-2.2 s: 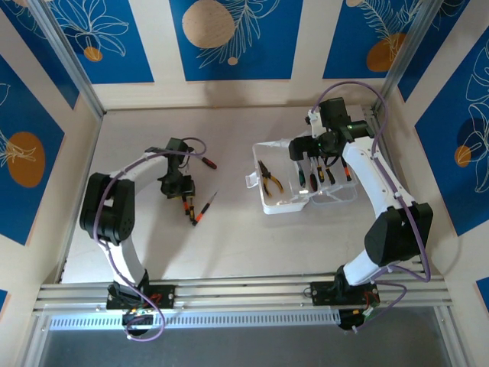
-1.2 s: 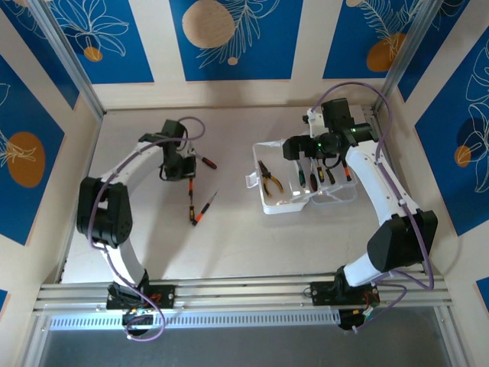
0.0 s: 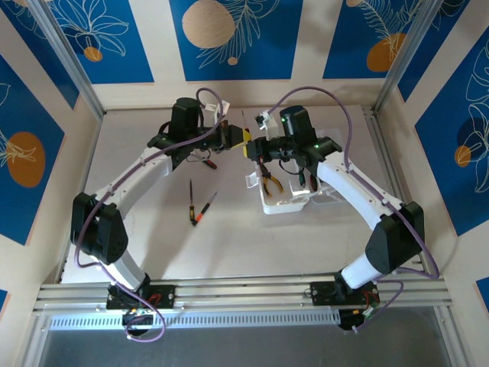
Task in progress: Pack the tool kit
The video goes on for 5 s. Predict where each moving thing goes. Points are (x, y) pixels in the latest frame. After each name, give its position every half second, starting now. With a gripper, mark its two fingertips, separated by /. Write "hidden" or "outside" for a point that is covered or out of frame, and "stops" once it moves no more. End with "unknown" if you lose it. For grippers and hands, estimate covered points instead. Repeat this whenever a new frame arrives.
orange and black screwdriver: (247, 135) (284, 135) (341, 154) (338, 163) (337, 164) (337, 164) (337, 164) (337, 164) hidden hidden hidden
red-handled ratchet: (202, 159) (202, 159) (202, 159) (202, 159) (202, 159) (202, 159) (202, 159) (201, 161) (205, 162) (209, 162) (216, 163)
robot's left gripper: (249, 139)/(249, 139) (201, 146)/(225, 143) (173, 168)/(199, 167) (175, 173)/(200, 171) (180, 158)/(204, 156) (183, 160)/(206, 157) (182, 154)/(200, 152) (186, 154)/(195, 153) (188, 156)/(194, 155) (190, 161)/(195, 161) (212, 148)/(217, 147)
robot's right gripper: (245, 150)/(245, 150) (282, 149)/(283, 149) (338, 160)/(340, 160) (339, 169)/(343, 168) (334, 167)/(353, 164) (309, 160)/(337, 154) (300, 163)/(327, 156) (298, 164)/(326, 157) (298, 165)/(325, 158) (287, 166)/(313, 157) (246, 164)/(267, 159)

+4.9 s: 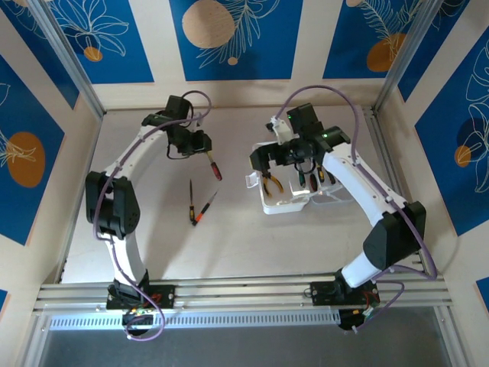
red-handled ratchet: (212, 163) (228, 162) (240, 161) (253, 161) (293, 169) (297, 175) stops
yellow and black handled file: (191, 201) (191, 201) (191, 201) (191, 201) (191, 201) (191, 201) (191, 201) (191, 201) (193, 196) (213, 168) (237, 150)
robot's left gripper: (204, 151)/(210, 150) (228, 148)/(233, 147) (232, 144)/(236, 143) (206, 141)/(228, 134) (173, 172)/(198, 168) (172, 179)/(197, 176) (173, 191)/(199, 188) (180, 202)/(195, 202) (187, 208)/(191, 208) (195, 202)/(197, 202) (243, 157)/(244, 157)
robot's right gripper: (254, 163)/(277, 156) (233, 163)/(249, 161) (235, 166)/(235, 166) (244, 164)/(247, 164) (292, 175)/(295, 175) (294, 181)/(297, 180) (291, 176)/(300, 175) (275, 170)/(297, 166) (273, 171)/(295, 167) (271, 169)/(293, 165) (261, 145)/(277, 147)

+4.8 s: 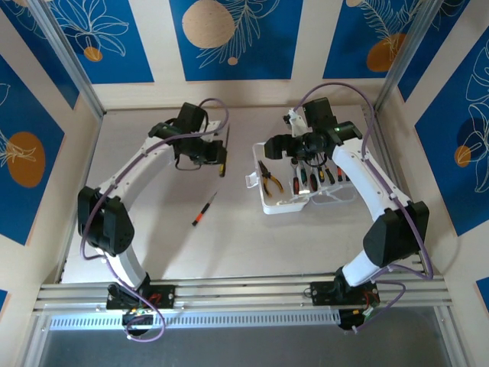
yellow and black handled file: (225, 151) (254, 149) (259, 151) (276, 151) (320, 153) (330, 162) (325, 164) stops
robot's left gripper: (224, 161)/(225, 161) (253, 158)/(253, 158) (255, 161)/(256, 161) (229, 159)/(248, 158) (190, 173)/(214, 174) (187, 180)/(211, 181) (186, 180)/(210, 181) (186, 181)/(211, 182) (184, 205)/(208, 209) (195, 207)/(209, 210) (205, 205)/(206, 205)
robot's right gripper: (267, 154)/(286, 154) (259, 139)/(270, 142) (254, 145)/(254, 145) (275, 145)/(275, 145) (326, 149)/(326, 149) (330, 154)/(330, 154) (324, 156)/(324, 156) (320, 157)/(325, 157) (306, 152)/(330, 147) (298, 156)/(323, 151) (297, 158)/(322, 152)

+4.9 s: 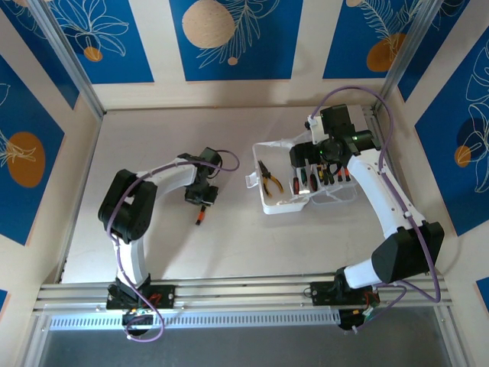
orange and black screwdriver: (204, 207) (219, 180) (242, 150) (251, 146) (265, 146) (322, 150) (338, 156) (335, 159) stops
robot's left gripper: (205, 205)/(206, 205) (218, 186)/(218, 186) (246, 141)/(246, 141) (251, 142)/(251, 142) (241, 146)/(257, 142) (180, 157)/(206, 157) (178, 174)/(204, 174) (179, 174)/(205, 174) (180, 175)/(205, 175) (202, 172)/(226, 174) (215, 170)/(238, 172)
robot's right gripper: (297, 158)/(322, 152) (288, 158)/(312, 153) (250, 163)/(271, 157) (246, 157)/(251, 156) (255, 156)/(256, 156) (334, 152)/(334, 152) (339, 160)/(340, 160) (336, 161)/(339, 161) (330, 160)/(346, 161) (359, 174)/(379, 196) (356, 199)/(362, 218)

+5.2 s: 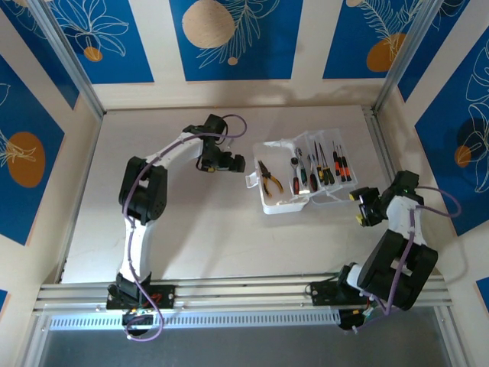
orange and black screwdriver: (340, 164) (340, 164) (339, 163) (336, 161) (331, 159) (319, 158) (303, 159) hidden hidden hidden (293, 180)
red-handled ratchet: (295, 176) (295, 176) (295, 176) (293, 176) (291, 176) (285, 177) (277, 179) hidden hidden hidden (269, 183)
yellow and black handled file: (322, 164) (322, 164) (322, 164) (318, 162) (313, 160) (302, 161) (287, 163) hidden hidden hidden (280, 181)
orange and black screwdriver: (335, 159) (335, 159) (335, 158) (331, 156) (324, 154) (313, 154) (298, 156) hidden hidden hidden (289, 174)
clear plastic toolbox: (303, 172) (303, 172) (303, 172) (302, 172) (300, 171) (296, 169) (290, 168) (283, 174) (280, 178) stops
robot's left gripper: (218, 171)/(241, 172) (223, 171)/(245, 172) (228, 173)/(250, 173) (228, 173)/(250, 174) (230, 174)/(251, 174) (230, 174)/(252, 174) (231, 175)/(253, 174) (231, 175)/(252, 175) (228, 180)/(249, 178) (212, 187)/(233, 188) (226, 184)/(244, 198)
robot's right gripper: (352, 199)/(358, 215) (349, 201)/(351, 206) (349, 199)/(351, 202) (350, 199)/(350, 199) (354, 193)/(354, 193) (350, 182)/(350, 182) (326, 182)/(326, 182) (293, 194)/(299, 194) (275, 201)/(300, 204) (292, 172)/(318, 181) (282, 164)/(305, 173)

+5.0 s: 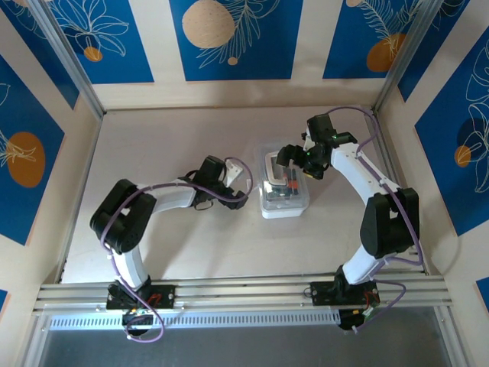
robot's left gripper: (226, 184)/(244, 198) (235, 181)/(252, 197) (233, 177)/(252, 192) (225, 175)/(245, 189) (226, 172)/(246, 186) (228, 166)/(249, 180) (230, 167)/(250, 180) (234, 167)/(254, 178) (237, 169)/(256, 179) (232, 168)/(252, 178) (167, 133)/(196, 138)
robot's right gripper: (282, 164)/(305, 173) (281, 164)/(305, 173) (282, 164)/(305, 173) (282, 165)/(305, 174) (281, 166)/(304, 175) (281, 166)/(304, 175) (281, 167)/(304, 176) (281, 169)/(303, 178) (280, 169)/(302, 178) (279, 166)/(303, 175) (327, 143)/(352, 153)

